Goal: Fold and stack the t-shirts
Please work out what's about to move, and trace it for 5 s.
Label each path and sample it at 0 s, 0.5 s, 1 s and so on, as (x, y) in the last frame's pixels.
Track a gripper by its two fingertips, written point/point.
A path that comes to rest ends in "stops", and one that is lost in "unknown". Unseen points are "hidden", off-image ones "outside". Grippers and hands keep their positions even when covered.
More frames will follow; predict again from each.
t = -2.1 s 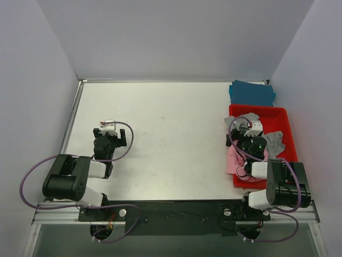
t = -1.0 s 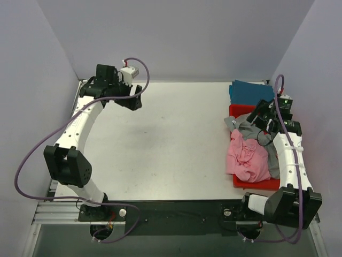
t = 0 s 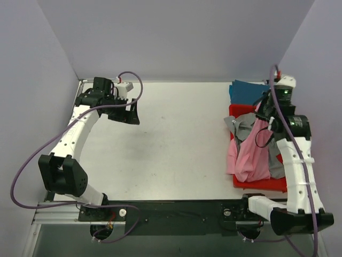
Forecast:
pink t-shirt: (251, 152) (221, 97) (172, 109) (162, 139) (164, 143) (165, 148) (169, 156) (172, 161) (170, 155) (164, 139) (175, 71)
grey t-shirt: (256, 142) (250, 127) (245, 123) stops
robot's left gripper: (125, 120)/(139, 123) (113, 95)/(127, 95) (99, 90)/(115, 90) (110, 103)/(123, 106) (123, 155)/(131, 165) (126, 165)/(126, 165) (130, 143)/(130, 143) (132, 145)/(132, 145) (132, 145)/(132, 145) (126, 116)/(126, 116) (99, 52)/(99, 52)
robot's right gripper: (260, 111)/(262, 111) (235, 27)/(237, 25) (188, 24)/(189, 24) (181, 95)/(195, 96) (185, 124)/(199, 122) (189, 138)/(191, 138) (201, 170)/(203, 169) (187, 120)/(200, 117) (189, 126)/(195, 126) (193, 98)/(194, 98) (234, 39)/(236, 39)

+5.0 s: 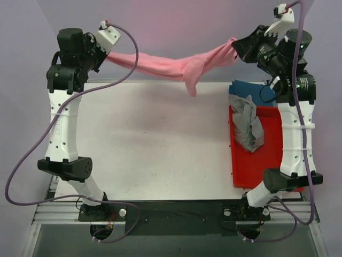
pink t-shirt: (175, 66) (171, 109) (168, 131) (168, 131) (168, 130) (172, 121) (181, 116) (173, 114) (168, 99) (168, 82) (162, 116)
robot's left gripper: (100, 54)/(100, 54) (122, 147)/(124, 151) (123, 156)/(125, 164) (119, 165)/(120, 174) (116, 169)/(117, 172) (113, 129)/(113, 129) (94, 72)/(94, 72) (85, 67)/(85, 67) (89, 49)/(89, 49) (64, 46)/(64, 46) (84, 68)/(84, 68)
robot's right gripper: (233, 43)/(235, 43) (205, 133)/(207, 133) (206, 127)/(218, 126) (200, 163)/(208, 162) (192, 155)/(194, 154) (219, 114)/(221, 114) (232, 92)/(234, 92) (220, 83)/(222, 82) (202, 53)/(204, 54) (215, 63)/(218, 62) (199, 85)/(201, 84)

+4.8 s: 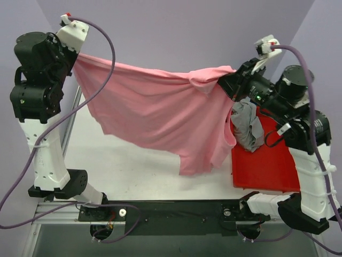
pink t-shirt: (162, 111) (162, 124) (161, 126) (161, 126) (161, 126) (161, 120) (161, 104) (165, 119) (160, 102) (166, 91) (170, 100)
robot's left gripper: (63, 51)/(63, 51) (106, 97)/(106, 97) (111, 92)/(121, 99) (114, 125)/(118, 136) (114, 141)/(114, 153) (109, 142)/(109, 142) (86, 69)/(86, 69) (60, 56)/(60, 56) (79, 51)/(79, 51) (80, 33)/(80, 33) (101, 111)/(101, 111)
robot's right gripper: (214, 76)/(216, 75) (190, 100)/(191, 100) (187, 97)/(201, 100) (200, 140)/(216, 141) (202, 159)/(207, 160) (208, 146)/(209, 146) (237, 89)/(239, 89) (270, 84)/(273, 84) (236, 45)/(238, 45) (243, 30)/(244, 31) (225, 129)/(226, 129)

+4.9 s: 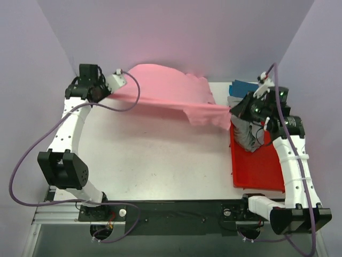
pink t-shirt: (171, 94) (164, 125) (160, 139) (160, 140) (161, 135) (162, 130) (161, 128) (161, 128) (160, 127) (160, 130) (159, 133)
robot's left gripper: (98, 95)/(98, 95) (103, 164)/(103, 164) (102, 170)/(102, 181) (103, 174)/(103, 185) (103, 163)/(103, 163) (108, 144)/(108, 144) (105, 135)/(105, 135) (106, 135)/(106, 135) (100, 121)/(105, 127) (103, 141)/(107, 150) (103, 148)/(103, 148)
robot's right gripper: (230, 110)/(231, 110) (212, 169)/(213, 170) (212, 173)/(214, 173) (213, 173)/(214, 173) (213, 164)/(215, 165) (212, 137)/(213, 137) (208, 131)/(210, 131) (207, 129)/(209, 130) (203, 125)/(213, 125) (209, 148)/(221, 149) (215, 155)/(217, 155)

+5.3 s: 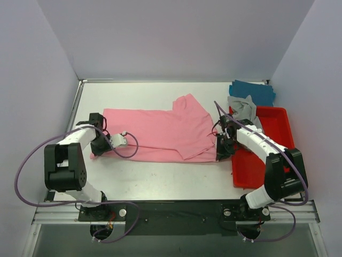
pink t-shirt: (159, 134) (160, 145) (161, 153) (161, 155) (161, 155) (160, 157) (159, 164) (156, 161) (156, 164) (157, 168) (157, 168)
robot's left gripper: (100, 155)/(100, 155) (97, 165)/(98, 176) (101, 120)/(108, 128) (102, 122)/(111, 128) (104, 126)/(109, 129) (107, 127)/(107, 127) (98, 148)/(98, 148) (100, 124)/(100, 124) (99, 147)/(99, 147) (96, 149)/(96, 149) (93, 151)/(96, 159)
robot's right gripper: (217, 160)/(218, 160) (218, 178)/(230, 179) (202, 119)/(214, 119) (196, 119)/(205, 119) (197, 123)/(198, 123) (202, 125)/(204, 125) (210, 161)/(212, 161) (210, 141)/(212, 141) (211, 166)/(212, 167) (212, 170)/(213, 170) (211, 172)/(219, 173)

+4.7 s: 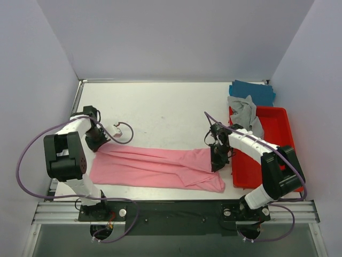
pink t-shirt: (157, 168) (157, 168) (158, 167) (156, 155) (155, 150) (153, 143) (153, 143) (159, 144) (159, 142) (172, 130) (172, 130)
robot's left gripper: (96, 151)/(96, 151) (92, 142)/(94, 150) (105, 143)/(105, 144) (105, 141)/(106, 142) (107, 153)/(109, 155) (110, 148)/(111, 150) (122, 167)/(123, 169) (133, 172)/(134, 179) (129, 154)/(130, 166) (139, 165)/(136, 177) (141, 170)/(140, 184)
robot's right gripper: (212, 171)/(214, 171) (209, 162)/(220, 163) (212, 157)/(213, 157) (195, 113)/(197, 113) (206, 127)/(208, 127) (196, 108)/(197, 109) (199, 91)/(203, 94) (195, 103)/(200, 109) (192, 96)/(192, 97) (195, 82)/(202, 88) (181, 157)/(193, 158)

